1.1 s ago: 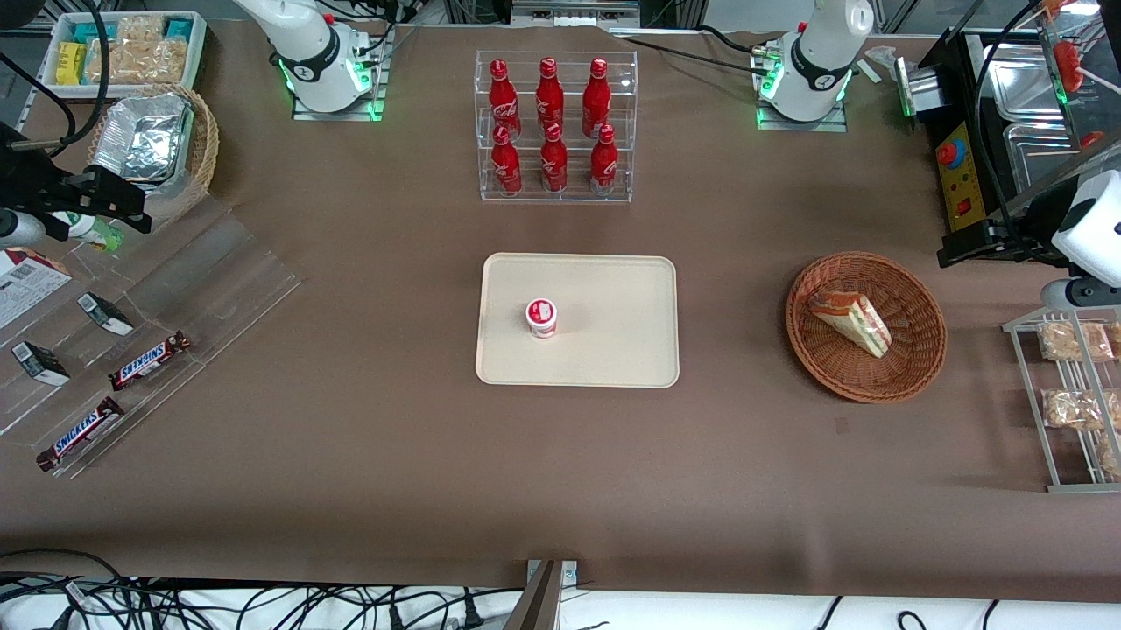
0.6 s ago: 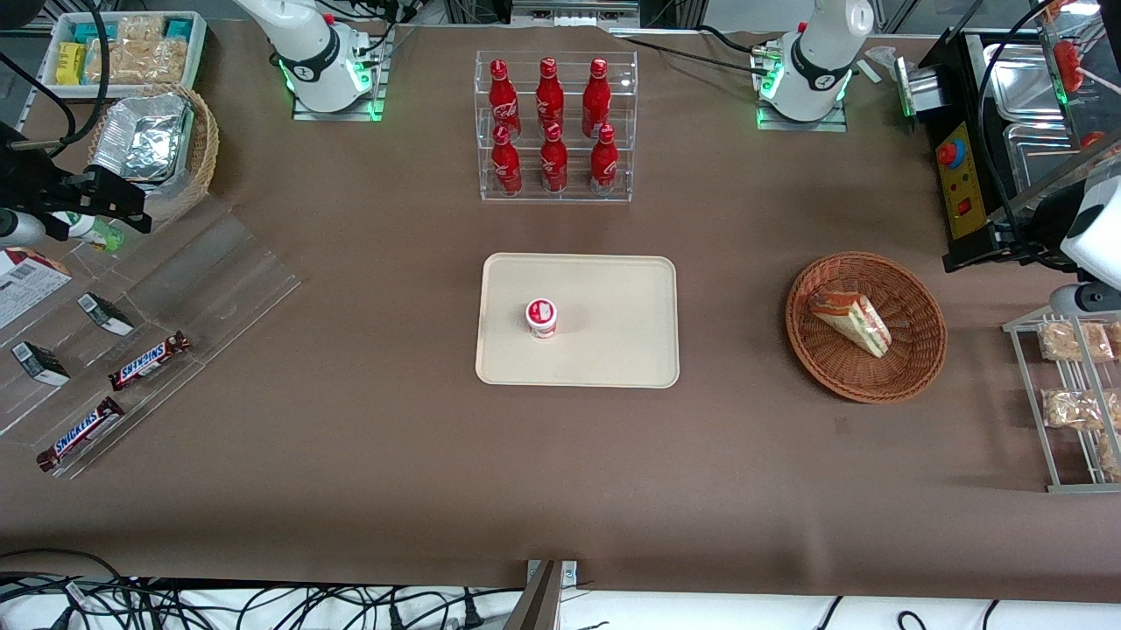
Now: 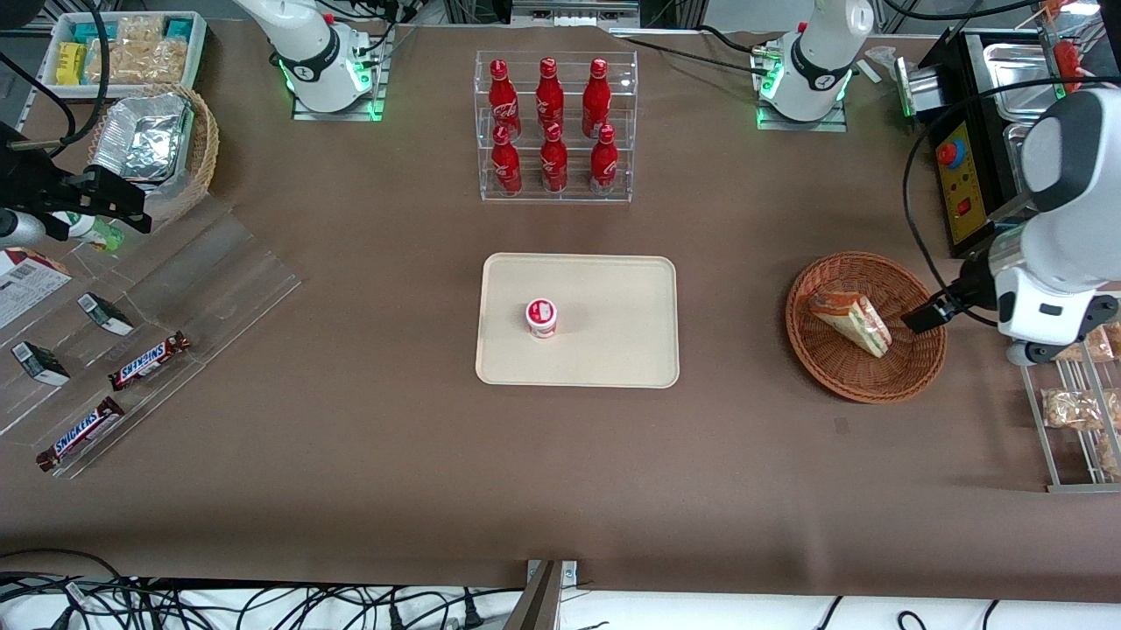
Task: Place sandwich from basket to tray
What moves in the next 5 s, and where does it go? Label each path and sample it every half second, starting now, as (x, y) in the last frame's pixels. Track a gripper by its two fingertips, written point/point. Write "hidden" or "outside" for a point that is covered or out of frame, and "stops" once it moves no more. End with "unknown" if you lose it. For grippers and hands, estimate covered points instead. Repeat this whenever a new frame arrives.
wrapped triangular sandwich: (853, 322) (853, 322) (853, 322) (854, 322) (860, 323) (867, 325) (884, 324) (883, 323) (800, 313) (732, 308) (682, 309)
gripper: (909, 321)/(956, 289) (881, 331)/(912, 291) (856, 331)/(880, 293) (849, 335)/(869, 297) (840, 333)/(858, 299) (844, 326)/(851, 313) (883, 321)/(889, 312) (884, 315)/(892, 307) (785, 294)/(796, 290) (692, 268)/(704, 267) (642, 275)/(653, 276)

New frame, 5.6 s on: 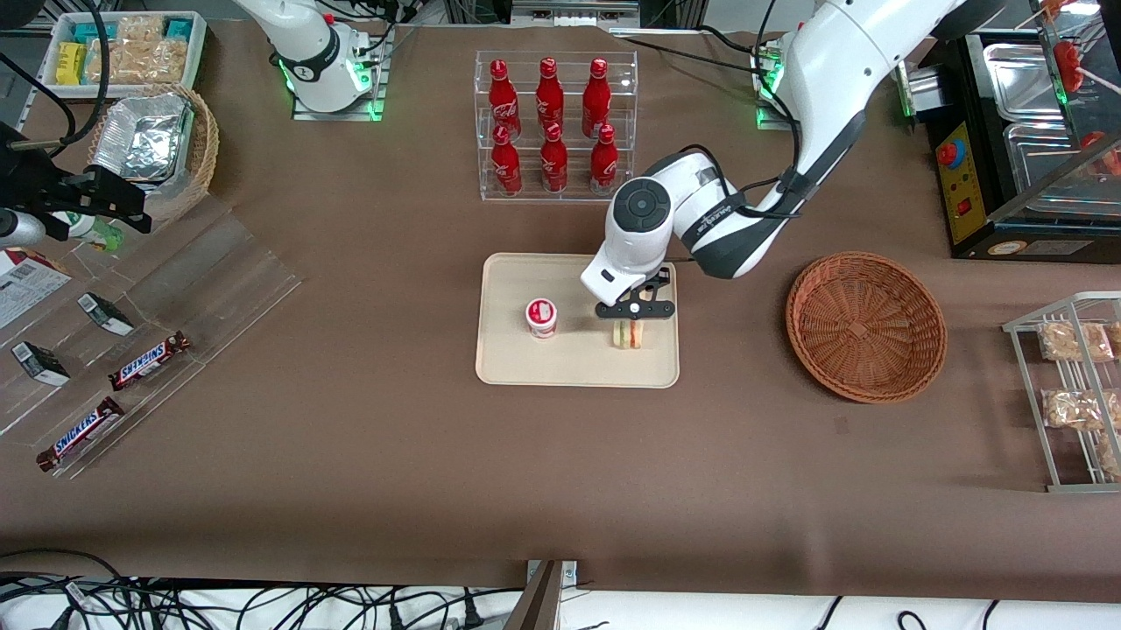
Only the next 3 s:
gripper: (623, 294)/(633, 293) (624, 293)/(633, 293) (610, 301)/(646, 298) (650, 331)/(704, 314) (721, 347)/(774, 318) (784, 332)/(841, 306) (878, 287)/(941, 270)

